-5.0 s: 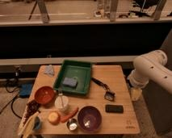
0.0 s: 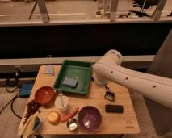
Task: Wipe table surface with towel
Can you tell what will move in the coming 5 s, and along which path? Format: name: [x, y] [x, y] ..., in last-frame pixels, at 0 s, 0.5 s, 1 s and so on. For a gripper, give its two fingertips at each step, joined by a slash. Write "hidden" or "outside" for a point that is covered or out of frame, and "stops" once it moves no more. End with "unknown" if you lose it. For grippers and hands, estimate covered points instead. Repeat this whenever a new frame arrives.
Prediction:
robot's right gripper: [96, 87]/[95, 84] [98, 87]/[98, 85] [98, 89]/[97, 87] [99, 91]/[98, 90] [100, 95]/[99, 93] [101, 97]/[101, 95] [103, 99]/[102, 97] [103, 100]/[102, 98] [103, 101]/[102, 99] [97, 100]/[90, 90] [82, 93]/[70, 80]

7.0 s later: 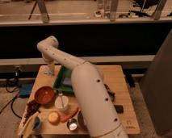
robot's right gripper: [51, 72]/[43, 59] [52, 72]/[46, 58] [51, 74]/[47, 60] [51, 75]/[50, 62] [50, 77]/[49, 63] [50, 77]/[50, 64] [51, 78]/[50, 67] [50, 73]/[49, 70] [51, 71]/[51, 70] [49, 74]/[47, 68] [47, 77]/[43, 64]

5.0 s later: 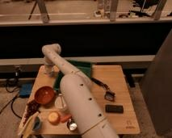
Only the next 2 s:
robot's right gripper: [47, 77]/[43, 64] [50, 77]/[47, 65] [51, 78]/[48, 65] [51, 79]/[48, 66] [50, 77]/[48, 71]

